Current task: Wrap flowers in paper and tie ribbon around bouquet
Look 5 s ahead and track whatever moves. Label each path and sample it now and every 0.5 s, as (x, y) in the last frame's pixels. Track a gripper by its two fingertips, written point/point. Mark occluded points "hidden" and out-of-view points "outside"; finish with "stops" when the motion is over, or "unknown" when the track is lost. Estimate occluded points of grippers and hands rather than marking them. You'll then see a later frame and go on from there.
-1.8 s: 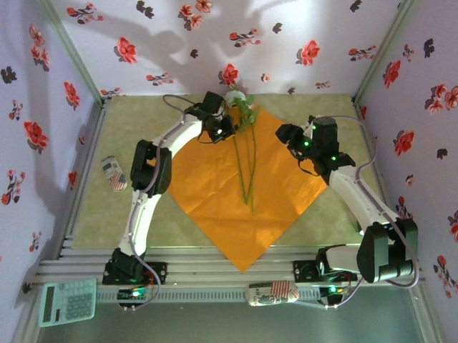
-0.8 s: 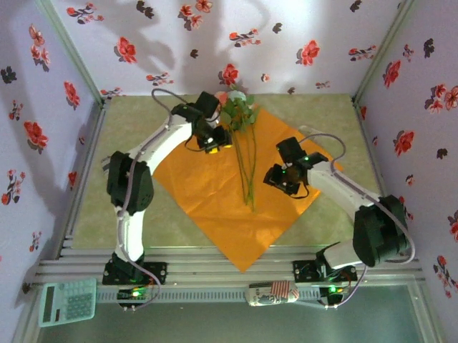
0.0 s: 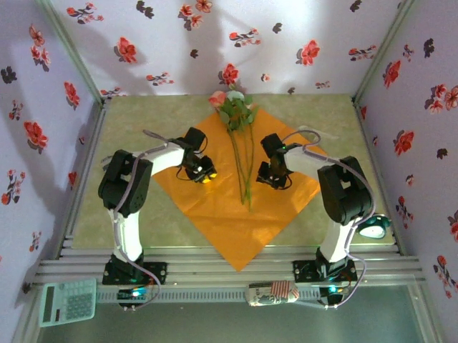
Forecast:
robot's left gripper: (210, 178)/(213, 176) (200, 175)/(206, 170) (199, 191)/(199, 191) (199, 191)/(199, 191) (199, 190)/(199, 190) (184, 194)/(197, 182) (182, 210)/(195, 195) (185, 210)/(199, 196) (194, 203)/(199, 197) (192, 204)/(192, 204) (188, 207)/(188, 207)
robot's right gripper: (262, 182)/(269, 185) (248, 177)/(259, 178) (218, 227)/(229, 216) (221, 229)/(228, 221) (225, 222)/(226, 221) (221, 221)/(221, 221) (220, 219)/(221, 219) (218, 214)/(219, 214) (218, 212)/(218, 212) (219, 204)/(227, 205) (220, 206)/(225, 203)

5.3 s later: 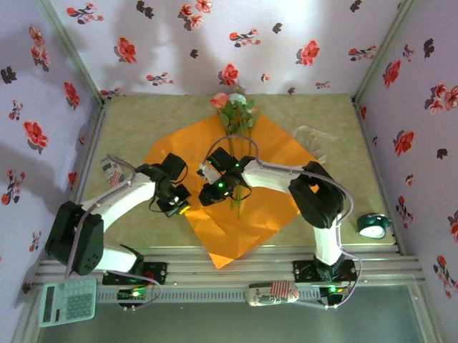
orange wrapping paper: (238, 179) (238, 180) (238, 180) (238, 177) (239, 173) (241, 171) (241, 170) (240, 170) stops
robot's left gripper: (186, 209)/(186, 209) (183, 216)/(189, 211) (190, 221)/(199, 213) (200, 222)/(202, 220) (205, 211)/(205, 211) (206, 200)/(206, 200) (208, 195)/(208, 195) (208, 195)/(208, 195) (186, 202)/(195, 186) (179, 211)/(187, 193) (177, 209)/(178, 208)
robot's right gripper: (202, 204)/(205, 203) (203, 208)/(206, 208) (204, 207)/(207, 207) (202, 207)/(207, 207) (215, 179)/(223, 179) (235, 180)/(244, 176) (247, 175)/(258, 170) (239, 193)/(245, 189) (240, 187)/(240, 187) (237, 192)/(237, 191) (237, 192)/(237, 191)

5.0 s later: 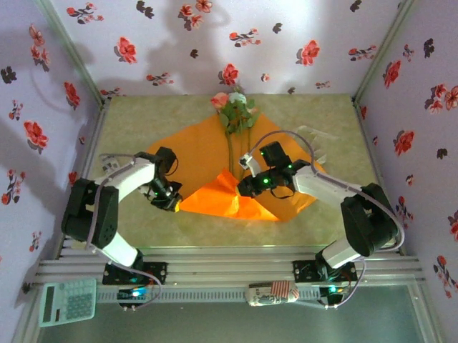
robot's left gripper: (177, 209)/(178, 208) (167, 214)/(177, 201) (178, 216)/(190, 201) (184, 219)/(191, 207) (190, 207)/(190, 207) (192, 207)/(192, 207) (194, 208)/(194, 208) stops
robot's right gripper: (237, 192)/(237, 191) (237, 195)/(237, 195) (238, 191)/(238, 191) (239, 192)/(239, 192) (240, 192)/(240, 192) (255, 184)/(265, 193) (234, 203)/(239, 217) (217, 209)/(221, 220) (219, 208)/(219, 209) (235, 208)/(238, 218) (249, 208)/(252, 217)

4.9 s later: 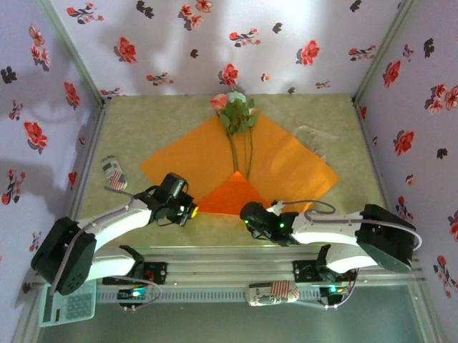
orange wrapping paper: (239, 169) (239, 170) (239, 171) (240, 172) (240, 172) (240, 173) (240, 173) (241, 174) (243, 174) (246, 173) (252, 172)
robot's left gripper: (196, 210)/(196, 210) (196, 210)/(196, 210) (196, 211)/(196, 211) (199, 218)/(204, 208) (208, 216)/(208, 216) (194, 214)/(197, 210) (190, 214)/(190, 214) (191, 212)/(191, 212) (196, 212)/(196, 212) (199, 212)/(199, 212) (206, 210)/(206, 210)
robot's right gripper: (246, 211)/(248, 215) (261, 211)/(263, 218) (273, 214)/(275, 220) (276, 218)/(276, 219) (276, 218)/(276, 219) (278, 219)/(278, 219) (278, 219)/(278, 220) (276, 209)/(283, 221) (230, 207)/(233, 209) (215, 210)/(215, 210) (214, 210)/(215, 210)

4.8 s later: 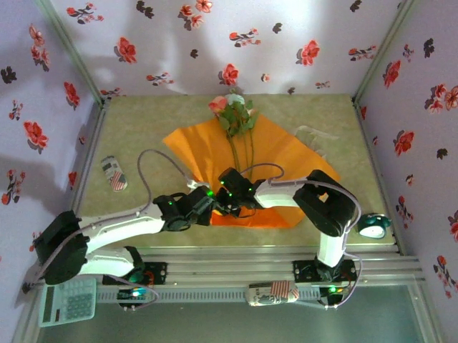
orange wrapping paper: (249, 171) (256, 172) (259, 173) (261, 173) (262, 173) (264, 174) stops
robot's left gripper: (205, 211)/(205, 211) (210, 208)/(210, 208) (220, 208)/(220, 208) (223, 210)/(223, 210) (224, 209)/(224, 209) (218, 203)/(229, 211) (204, 213)/(219, 211) (215, 216)/(226, 213) (218, 216)/(220, 216) (219, 214)/(219, 214) (220, 212)/(220, 212)
robot's right gripper: (214, 210)/(214, 210) (216, 209)/(217, 209) (239, 176)/(248, 185) (233, 167)/(245, 176) (229, 174)/(241, 182) (245, 185)/(245, 185) (252, 188)/(252, 189) (249, 188)/(249, 188) (250, 192)/(250, 192) (251, 192)/(261, 199) (236, 212)/(242, 226)

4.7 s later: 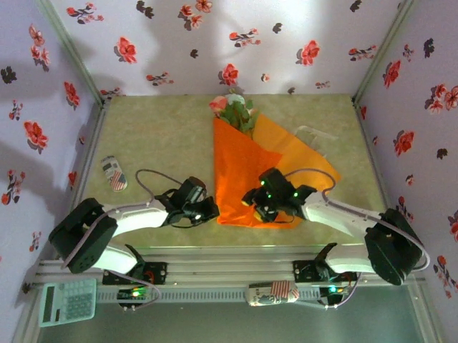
robot's left gripper: (219, 213)/(219, 213) (223, 212)/(223, 212) (225, 210)/(225, 210) (225, 209)/(225, 209) (225, 209)/(225, 209) (225, 209)/(226, 208) (222, 216)/(227, 209) (223, 211)/(229, 203) (227, 199)/(227, 199) (228, 187)/(228, 187) (228, 180)/(228, 180)
robot's right gripper: (245, 202)/(255, 213) (231, 215)/(237, 230) (231, 210)/(235, 223) (239, 209)/(239, 211) (239, 206)/(241, 215) (238, 211)/(239, 212) (239, 211)/(239, 212) (239, 211)/(239, 211) (241, 212)/(241, 213) stops

